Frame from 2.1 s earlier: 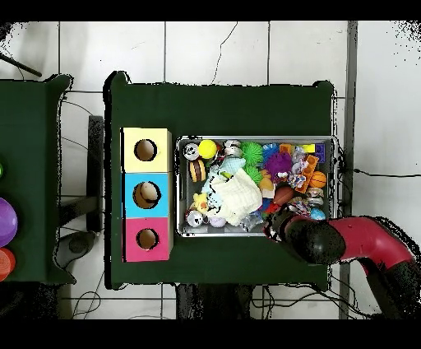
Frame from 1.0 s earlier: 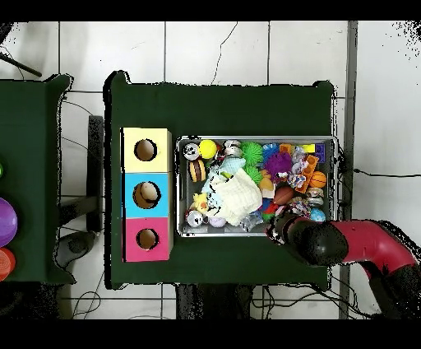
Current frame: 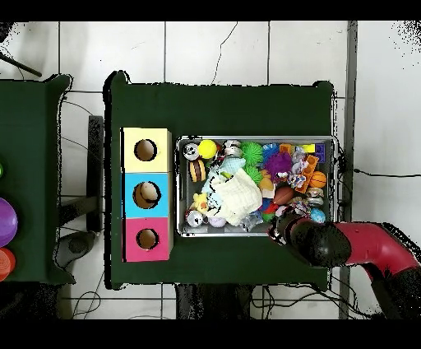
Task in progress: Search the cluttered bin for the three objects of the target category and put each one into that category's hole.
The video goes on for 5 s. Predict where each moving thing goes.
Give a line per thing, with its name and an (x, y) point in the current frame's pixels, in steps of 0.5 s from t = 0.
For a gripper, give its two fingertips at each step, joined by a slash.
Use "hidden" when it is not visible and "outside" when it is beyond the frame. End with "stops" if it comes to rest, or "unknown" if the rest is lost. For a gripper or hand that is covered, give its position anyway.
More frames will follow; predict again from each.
robot gripper: (271, 225)/(287, 209) (278, 228)/(294, 213) (280, 227)/(296, 211) (282, 222)/(298, 206) (281, 218)/(297, 202) (277, 209)/(292, 193) (275, 202)/(291, 187) (280, 198)/(295, 182) (288, 194)/(304, 178) (293, 190)/(308, 174) (294, 188)/(309, 172)

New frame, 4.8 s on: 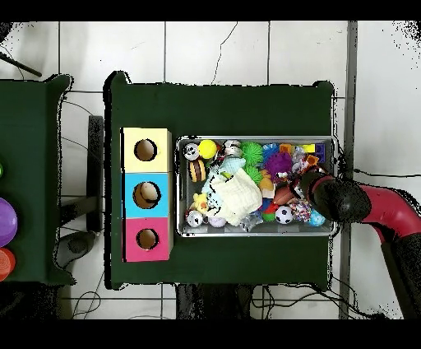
robot gripper: (294, 188)/(310, 173) (293, 188)/(309, 172) (295, 189)/(311, 173) (296, 189)/(312, 173) (296, 186)/(312, 170) (295, 183)/(311, 167) (295, 182)/(311, 167) (297, 179)/(313, 164) (298, 171)/(314, 155) (300, 166)/(316, 150) (300, 164)/(316, 148)

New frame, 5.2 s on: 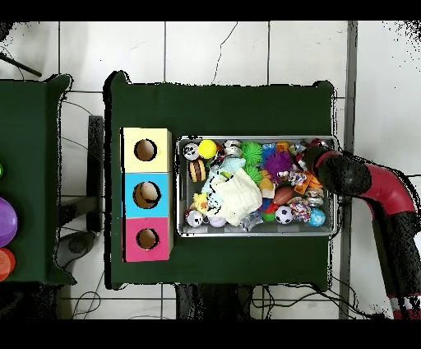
robot gripper: (299, 164)/(315, 148) (299, 166)/(314, 150) (299, 167)/(315, 151) (299, 167)/(315, 151) (297, 166)/(312, 150) (295, 159)/(311, 143) (296, 155)/(312, 138) (300, 156)/(315, 138) (304, 159)/(320, 142) (304, 163)/(320, 146) (298, 164)/(314, 148)

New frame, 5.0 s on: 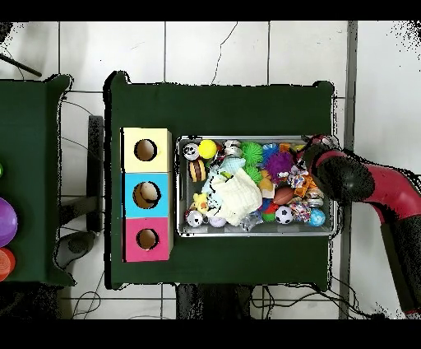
robot gripper: (298, 164)/(314, 148) (295, 165)/(310, 149) (294, 168)/(310, 152) (295, 173)/(311, 157) (295, 173)/(311, 157) (295, 176)/(311, 161) (295, 176)/(311, 161) (298, 174)/(309, 162) (301, 171)/(307, 165) (301, 170)/(307, 164) (303, 165)/(309, 159)

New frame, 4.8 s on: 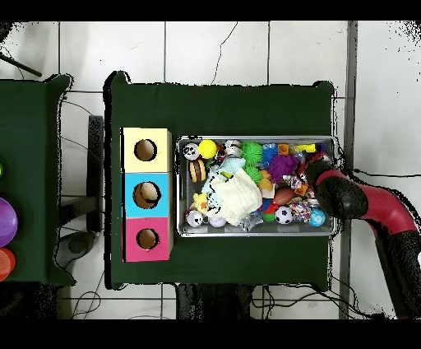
clear plastic-wrapped toy: (301, 158) (302, 152) (303, 146) (297, 143) (284, 144) hidden hidden hidden hidden hidden hidden
robot gripper: (301, 169)/(307, 163) (304, 161)/(310, 155) (305, 156)/(311, 150) (299, 152)/(305, 146) (285, 153)/(291, 147) (275, 152)/(280, 146) (261, 150)/(267, 144) (239, 149)/(245, 143) (217, 148)/(223, 142) (192, 150)/(198, 144) (173, 150)/(179, 144)

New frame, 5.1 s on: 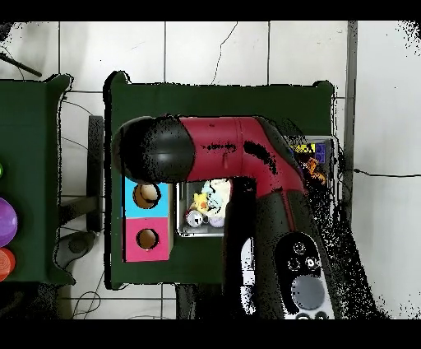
robot gripper: (171, 149)/(177, 144) (156, 145)/(162, 139) (160, 150)/(166, 144) (166, 158)/(172, 153) (172, 167)/(178, 161) (164, 174)/(170, 169) (155, 178)/(161, 172) (154, 183)/(159, 177) (150, 188)/(156, 182) (144, 193)/(150, 187) (142, 195)/(148, 189)

